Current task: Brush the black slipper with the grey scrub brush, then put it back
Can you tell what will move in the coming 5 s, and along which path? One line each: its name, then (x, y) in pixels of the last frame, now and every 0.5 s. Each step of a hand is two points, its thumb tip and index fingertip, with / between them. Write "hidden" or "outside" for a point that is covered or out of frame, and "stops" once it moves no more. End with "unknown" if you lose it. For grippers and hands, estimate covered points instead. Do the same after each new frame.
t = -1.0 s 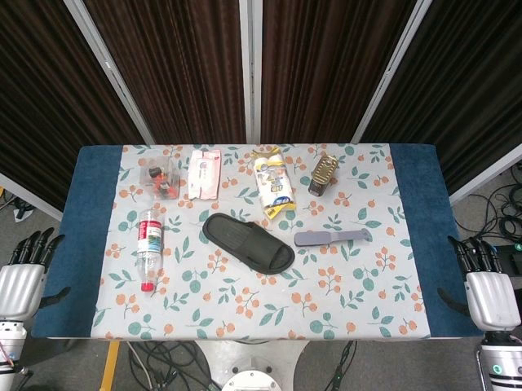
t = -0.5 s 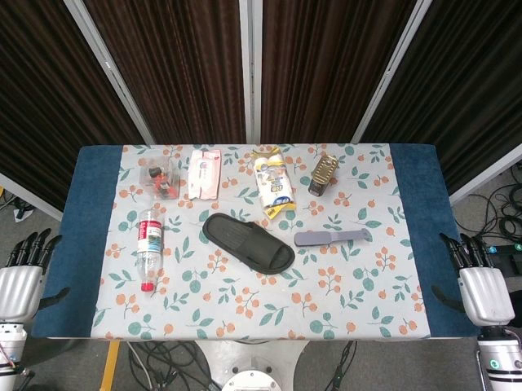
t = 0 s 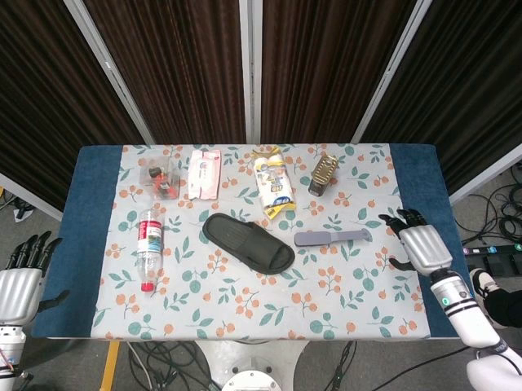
grey scrub brush: (331, 237) (331, 237) (331, 237) (330, 239) (328, 237) (325, 231) (329, 219) (324, 220) (314, 228) (294, 235) (281, 238)
left robot hand: (69, 292)/(61, 239) (69, 293)/(63, 240) (69, 295)/(62, 243) (68, 296)/(60, 244) (67, 296)/(58, 244) (77, 276)/(75, 233) (153, 252)/(170, 210) (210, 246)/(237, 214) (216, 247)/(243, 218) stops
right robot hand: (390, 259)/(379, 216) (357, 248)/(347, 224) (348, 250)/(339, 231) (343, 255)/(337, 233) (334, 248)/(331, 232) (330, 239)/(329, 226) (336, 226)/(335, 213) (333, 226)/(329, 213) (324, 233)/(321, 222) (305, 238)/(299, 226) (291, 242)/(285, 230)

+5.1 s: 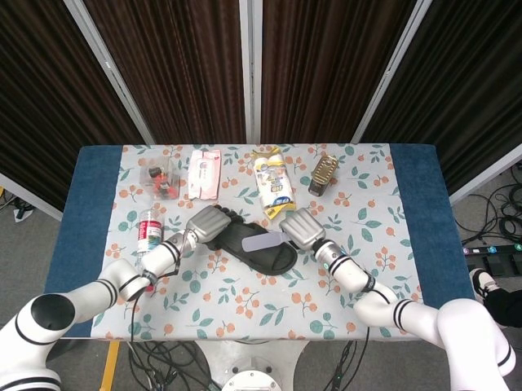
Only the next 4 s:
grey scrub brush: (279, 239) (286, 237) (290, 245) (291, 237) (296, 248) (316, 249) (338, 235) (334, 239) (334, 239)
left robot hand: (217, 248)/(243, 220) (220, 249)/(244, 221) (219, 249)/(244, 222) (219, 250)/(243, 222) (218, 250)/(243, 222) (210, 242)/(233, 211) (197, 231)/(219, 193) (148, 231)/(159, 187) (75, 261)/(69, 211)
right robot hand: (289, 243)/(282, 231) (296, 242)/(291, 229) (300, 250)/(294, 237) (301, 242)/(295, 230) (306, 253)/(300, 240) (326, 254)/(320, 241) (347, 242)/(343, 228) (356, 248)/(338, 208) (436, 255)/(440, 205)

